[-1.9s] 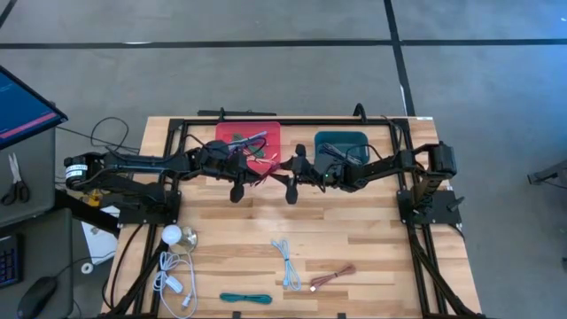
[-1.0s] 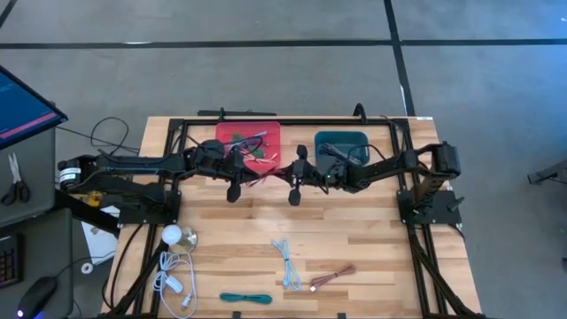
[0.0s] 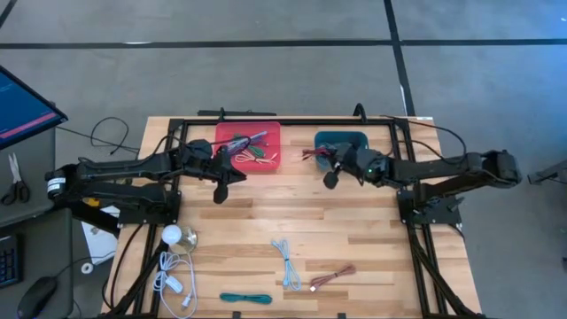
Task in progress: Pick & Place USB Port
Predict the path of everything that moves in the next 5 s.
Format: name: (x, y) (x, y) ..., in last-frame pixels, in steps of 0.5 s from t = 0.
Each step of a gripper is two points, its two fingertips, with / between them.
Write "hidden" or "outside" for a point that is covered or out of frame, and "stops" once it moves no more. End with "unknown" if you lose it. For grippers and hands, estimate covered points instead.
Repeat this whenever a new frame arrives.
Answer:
maroon cable: (319, 152) (324, 152) (329, 151) (334, 151) stops
robot's right gripper: (319, 150)/(319, 150) (342, 143)/(342, 143) (339, 153)/(339, 153) (340, 154)/(343, 152) (333, 153)/(340, 148) (327, 137)/(333, 130) (321, 143)/(324, 136) (327, 172)/(327, 165) (324, 211)/(322, 205) (336, 242)/(336, 233) (348, 267)/(347, 252)

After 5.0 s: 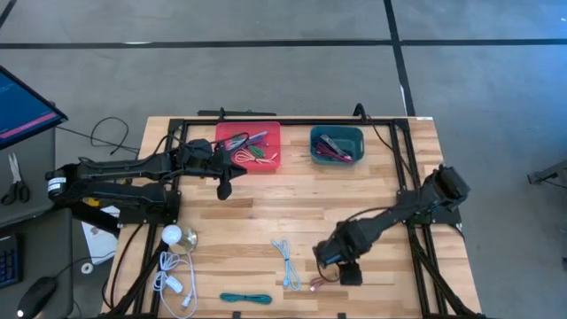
dusty pink cable: (333, 277) (333, 277) (331, 276) (314, 245) (293, 193) (276, 152) (259, 148) (250, 149) stops
robot's right gripper: (348, 267)/(347, 252) (350, 278)/(349, 264) (348, 271)/(347, 268) (334, 248)/(334, 247) (304, 194)/(304, 193) (282, 156)/(282, 155) (263, 149)/(263, 148) (262, 151)/(262, 151) (263, 156)/(264, 153) (262, 155)/(263, 149) (287, 183)/(286, 178)

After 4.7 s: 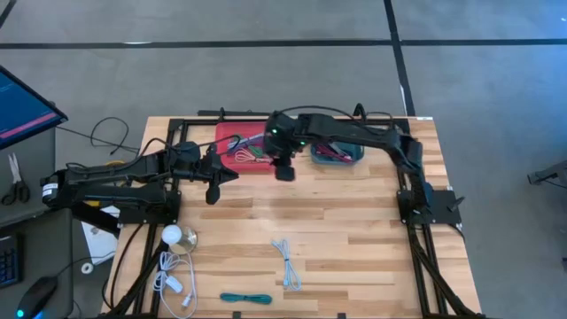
light blue cable: (287, 264) (287, 264) (287, 264) (287, 264) (287, 264) (287, 264) (287, 264) (287, 261) (286, 243) (275, 195) (263, 158)
robot's right gripper: (270, 164)/(270, 158) (292, 199)/(290, 194) (309, 219)/(307, 215) (308, 231)/(308, 226) (288, 249)/(289, 245) (285, 244)/(290, 240) (288, 260)/(294, 254) (287, 260)/(289, 258) (285, 245)/(285, 245) (275, 191)/(275, 191) (264, 151)/(264, 151)

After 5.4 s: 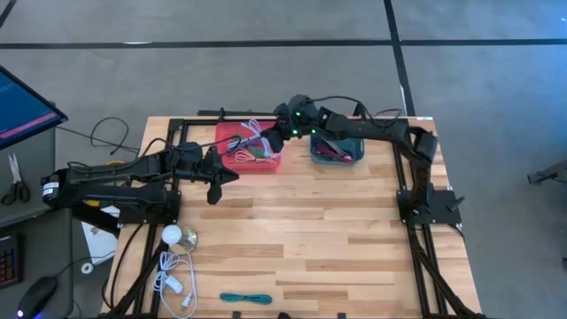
robot's left gripper: (238, 176)/(238, 178) (238, 176)/(238, 178) (238, 176)/(238, 178) (238, 176)/(238, 178) (238, 176)/(238, 178) (238, 178)/(238, 180) (239, 186)/(239, 188) stops
robot's right gripper: (261, 135)/(261, 135) (251, 136)/(251, 136) (254, 145)/(254, 145) (248, 136)/(250, 134) (257, 142)/(258, 140) (280, 187)/(280, 184) (281, 199)/(281, 199) (279, 197)/(279, 197) (314, 195)/(314, 195) (341, 188)/(341, 188) (339, 187)/(339, 187)

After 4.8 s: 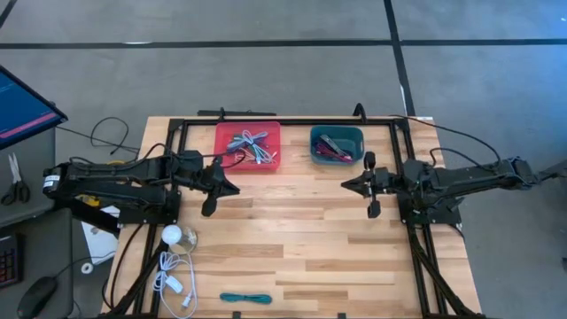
robot's left gripper: (239, 191)/(239, 193) (244, 192)/(244, 193) (250, 220)/(249, 222) (258, 227)/(257, 229) (254, 244)/(254, 245) (254, 271)/(254, 271) (252, 282)/(252, 282) (258, 281)/(257, 282) (257, 276)/(256, 282) (248, 264)/(247, 275) (238, 285)/(238, 297)

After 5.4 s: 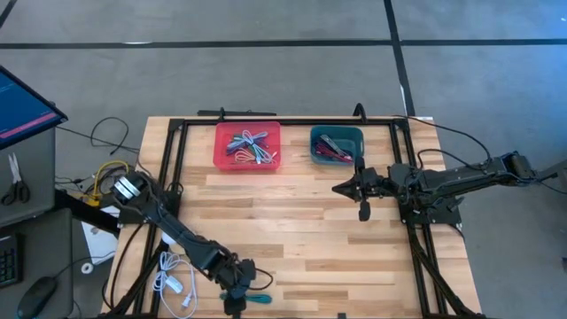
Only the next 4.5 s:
teal cable: (245, 299) (245, 299) (246, 297) (254, 258) (262, 219) (271, 192) (281, 169) (284, 173) (289, 179) (289, 180)
robot's left gripper: (241, 287)/(242, 299) (239, 293)/(240, 304) (240, 297)/(240, 298) (241, 280)/(241, 281) (256, 226)/(256, 227) (275, 183)/(275, 184) (278, 171)/(278, 172) (281, 173)/(281, 173) (284, 181)/(284, 181) (284, 181)/(284, 181)
robot's right gripper: (332, 189)/(332, 189) (333, 194)/(333, 194) (333, 193)/(333, 193) (333, 193)/(333, 193) (333, 193)/(333, 193) (333, 193)/(333, 193) (326, 187)/(326, 186) (308, 189)/(308, 180) (292, 188)/(292, 179) (291, 184)/(292, 175)

